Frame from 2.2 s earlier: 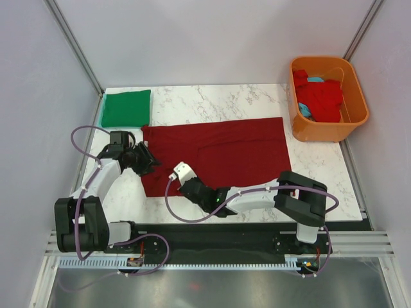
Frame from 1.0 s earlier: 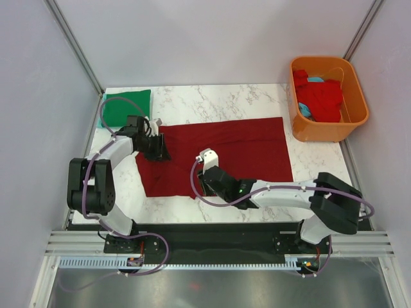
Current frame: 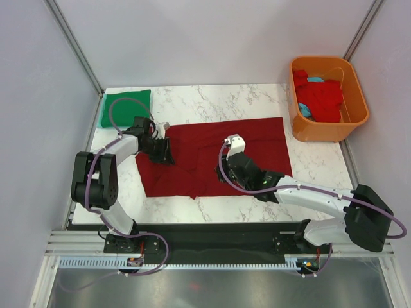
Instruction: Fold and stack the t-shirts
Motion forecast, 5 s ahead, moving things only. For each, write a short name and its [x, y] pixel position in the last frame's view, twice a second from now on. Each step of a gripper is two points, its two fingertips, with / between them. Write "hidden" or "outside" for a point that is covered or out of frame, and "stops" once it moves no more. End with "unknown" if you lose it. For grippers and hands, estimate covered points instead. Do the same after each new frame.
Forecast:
dark red t-shirt: [216, 159] [216, 159] [216, 159] [216, 159] [216, 159] [216, 159] [216, 159] [216, 158] [214, 150] [214, 148] [214, 147]
robot's left gripper: [170, 163]/[174, 163] [170, 163]/[174, 163] [173, 165]/[173, 165] [171, 156]/[171, 156] [169, 161]/[169, 161] [169, 160]/[169, 160] [167, 161]/[167, 161] [158, 156]/[158, 156] [147, 134]/[147, 134] [148, 127]/[148, 127] [147, 126]/[147, 126]
robot's right gripper: [216, 169]/[222, 167] [220, 167]/[226, 166] [222, 164]/[228, 163] [252, 162]/[263, 168] [288, 184]/[295, 191] [290, 189]/[294, 195] [292, 190]/[292, 190] [292, 191]/[292, 191] [290, 159]/[290, 159] [289, 148]/[289, 148] [288, 146]/[288, 146]

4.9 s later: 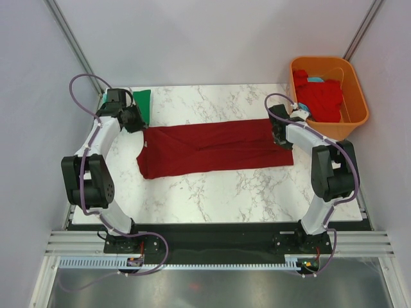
robot's left gripper: [147, 127]/[147, 127] [144, 126]/[144, 126] [146, 126]/[146, 126] [147, 124]/[147, 124] [148, 126]/[148, 126] [152, 119]/[152, 119] [160, 117]/[160, 117] [163, 113]/[164, 113] [149, 122]/[157, 119] [153, 167]/[160, 163] [146, 171]/[154, 167]
robot's right gripper: [288, 146]/[288, 146] [287, 142]/[287, 142] [284, 139]/[287, 140] [282, 145]/[285, 146] [285, 157]/[287, 158] [287, 157]/[289, 158] [288, 158]/[290, 159] [289, 159]/[291, 160] [269, 147]/[272, 148] [273, 155]/[275, 155] [281, 167]/[283, 168]

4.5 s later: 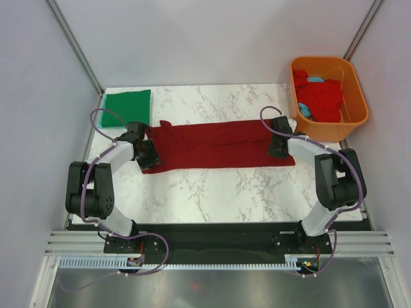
robot's left gripper: [152, 167]/[160, 163] [146, 171]/[154, 167] [145, 154]/[154, 149] [158, 164]/[166, 159] [156, 168]/[164, 163] [156, 168]/[164, 163] stops
robot's right gripper: [273, 155]/[275, 156] [281, 167]/[283, 168] [271, 151]/[275, 153] [203, 132]/[206, 131] [187, 141]/[190, 140] [190, 143]/[190, 143] [199, 142]/[199, 142] [199, 144]/[199, 144] [201, 140]/[202, 140] [180, 139]/[181, 139] [190, 138]/[190, 138]

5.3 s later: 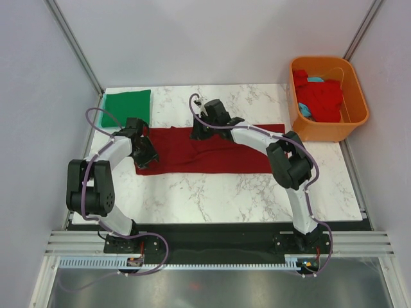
dark red t-shirt: [213, 150] [213, 150] [213, 150] [213, 150] [214, 149] [219, 150] [226, 149] [232, 146] [232, 146] [232, 147] [228, 151]
robot's left gripper: [149, 167]/[158, 161] [147, 170]/[156, 165] [144, 162]/[153, 157] [157, 150]/[166, 145] [171, 144]/[179, 140] [175, 136]/[184, 133] [191, 120]/[199, 117] [200, 112]/[208, 108] [227, 130]/[228, 130] [244, 169]/[244, 169] [231, 176]/[231, 176]
robot's right gripper: [191, 138]/[192, 138] [194, 156]/[195, 156] [202, 157]/[203, 156] [217, 132]/[219, 131] [255, 132]/[257, 132] [267, 141]/[269, 141] [268, 160]/[271, 160] [264, 140]/[270, 140] [274, 146]/[276, 146] [278, 153]/[281, 153] [277, 154]/[280, 154]

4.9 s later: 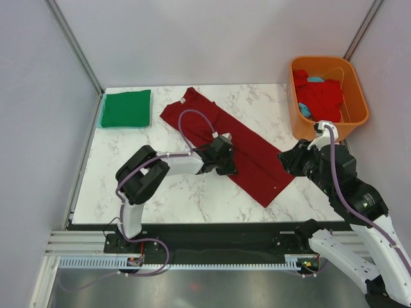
dark red t-shirt: [230, 148] [219, 162] [208, 165] [207, 166] [208, 165] [211, 163] [214, 162] [216, 161] stops
robot's left gripper: [237, 173]/[237, 173] [203, 189]/[203, 189] [179, 189]/[179, 189] [171, 179]/[178, 177] [168, 170]/[176, 168] [177, 165]/[185, 163] [198, 152]/[205, 151] [223, 173]/[231, 174] [231, 139]/[232, 139] [237, 129]/[237, 129] [233, 133]/[234, 133]
robot's right gripper: [278, 154]/[281, 154] [260, 155]/[264, 155] [225, 138]/[231, 137] [211, 123]/[220, 120] [212, 111]/[218, 110] [222, 106]/[222, 106] [247, 109]/[247, 109] [250, 106]/[251, 106] [249, 102]/[249, 102] [247, 100]/[247, 100] [244, 100]/[244, 100]

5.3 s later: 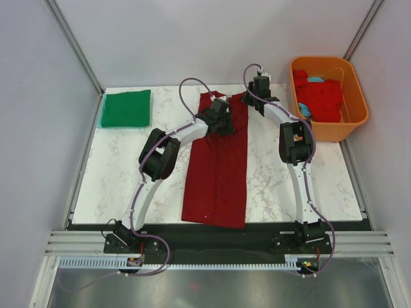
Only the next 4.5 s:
robot's left gripper: [234, 133]/[234, 132] [234, 133]/[235, 133] [234, 133]/[235, 133] [233, 133]/[238, 132] [205, 133]/[211, 131] [185, 178]/[193, 176] [183, 180]/[191, 178] [182, 178]/[190, 175] [187, 170]/[194, 168] [183, 180]/[190, 178]
robot's right gripper: [243, 98]/[245, 99] [243, 94]/[244, 94] [244, 96]/[245, 96] [244, 87]/[248, 88] [249, 91]/[256, 92] [244, 118]/[249, 119] [248, 119]/[250, 119] [248, 112]/[248, 112] [255, 110]/[256, 110] [245, 133]/[247, 134]

